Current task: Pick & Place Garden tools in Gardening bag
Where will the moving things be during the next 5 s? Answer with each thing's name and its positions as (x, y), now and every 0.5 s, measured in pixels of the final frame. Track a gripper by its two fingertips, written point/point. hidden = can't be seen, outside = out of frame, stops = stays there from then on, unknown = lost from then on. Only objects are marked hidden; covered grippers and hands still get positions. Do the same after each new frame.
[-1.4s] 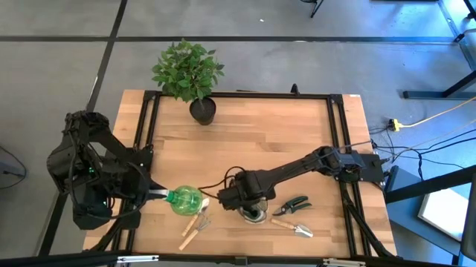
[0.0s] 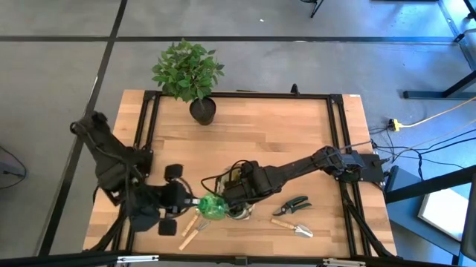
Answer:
green spray bottle: (210, 206) (215, 201) (220, 195) (225, 191) (229, 193) stops
robot's left gripper: (199, 200)/(199, 203) (211, 196)/(211, 198) (214, 183)/(215, 185) (215, 190)/(216, 192) (219, 192)/(219, 194) (229, 191)/(229, 194) (231, 189)/(231, 191) (231, 186)/(231, 190) (230, 184)/(230, 195) (218, 174)/(219, 186) (207, 170)/(210, 181)

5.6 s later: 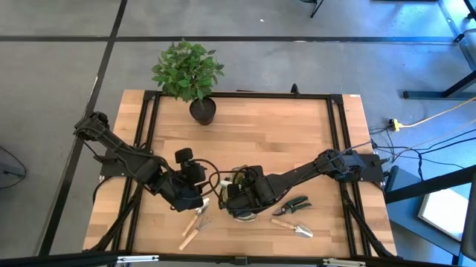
robot's left gripper: (207, 170)/(210, 181) (206, 168)/(209, 179) (204, 168)/(207, 179) (196, 174)/(200, 184) (197, 172)/(204, 179) (195, 175)/(203, 180) (198, 160)/(206, 167) (209, 149)/(216, 155) (211, 145)/(217, 153) (213, 141)/(217, 149) (216, 144)/(219, 152)
robot's right gripper: (248, 189)/(254, 188) (244, 186)/(256, 184) (242, 197)/(253, 190) (246, 227)/(255, 215) (276, 229)/(284, 215) (278, 229)/(283, 217) (284, 211)/(287, 203) (289, 190)/(288, 191) (286, 163)/(283, 168) (281, 169)/(277, 173) (286, 213)/(289, 215)

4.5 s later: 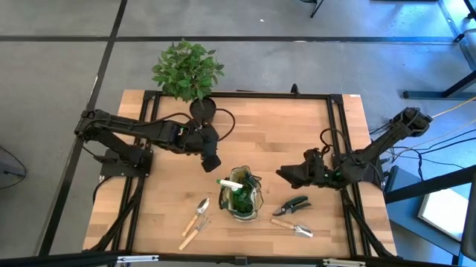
dark green pruning shears: (292, 205) (292, 205) (292, 205) (292, 205) (292, 205) (292, 204) (293, 198) (291, 196) stops
robot's left gripper: (213, 141)/(217, 149) (216, 144)/(219, 152) (216, 143)/(220, 150) (216, 144)/(220, 152) (216, 145)/(220, 153) (216, 147)/(220, 155) (217, 148)/(220, 156) (217, 148)/(220, 156) (217, 147)/(220, 155) (208, 142)/(211, 151) (204, 153)/(207, 162)
robot's right gripper: (281, 169)/(277, 173) (286, 213)/(289, 215) (298, 204)/(308, 208) (294, 207)/(305, 211) (293, 206)/(304, 210) (297, 204)/(308, 208) (297, 193)/(305, 196) (295, 194)/(306, 197) (289, 195)/(304, 198) (282, 186)/(295, 188) (269, 162)/(275, 163)

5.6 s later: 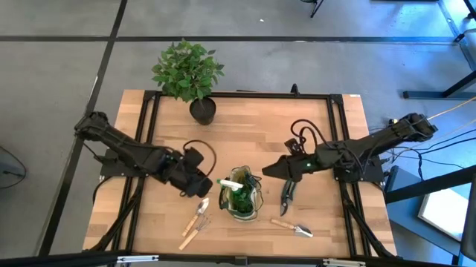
robot's left gripper: (200, 171)/(206, 177) (199, 195)/(206, 197) (205, 231)/(212, 232) (217, 228)/(222, 231) (219, 225)/(224, 230) (207, 234)/(211, 239) (184, 222)/(187, 226) stops
robot's right gripper: (263, 174)/(262, 171) (269, 188)/(264, 182) (270, 189)/(265, 183) (276, 197)/(269, 191) (278, 202)/(273, 196) stops

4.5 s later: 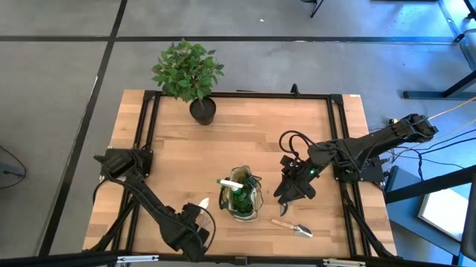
robot's left gripper: (185, 222)/(189, 225) (185, 224)/(189, 227) (183, 221)/(187, 224) (188, 222)/(192, 226) (187, 223)/(191, 227) (193, 229)/(198, 233) (188, 230)/(197, 238) (193, 233)/(200, 241) (194, 232)/(199, 238) (211, 226)/(213, 227) (222, 211)/(224, 213)

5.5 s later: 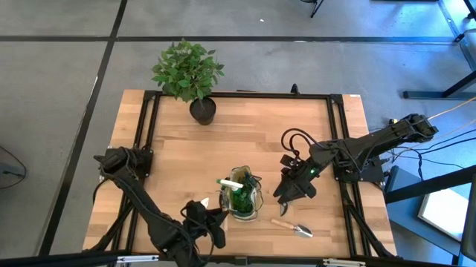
robot's left gripper: (226, 208)/(228, 210) (230, 199)/(232, 200) (232, 194)/(234, 196) (234, 191)/(236, 193) (235, 191)/(237, 193) (236, 189)/(238, 190) (235, 192)/(237, 193) (234, 193)/(237, 194) (236, 188)/(238, 189) stops
robot's right gripper: (278, 202)/(273, 196) (277, 201)/(274, 198) (280, 204)/(276, 201) (279, 207)/(277, 201) (277, 208)/(275, 203) (261, 211)/(262, 200) (261, 210)/(262, 198) (260, 213)/(261, 202) (251, 213)/(251, 202) (250, 205)/(250, 192) (247, 211)/(247, 199)

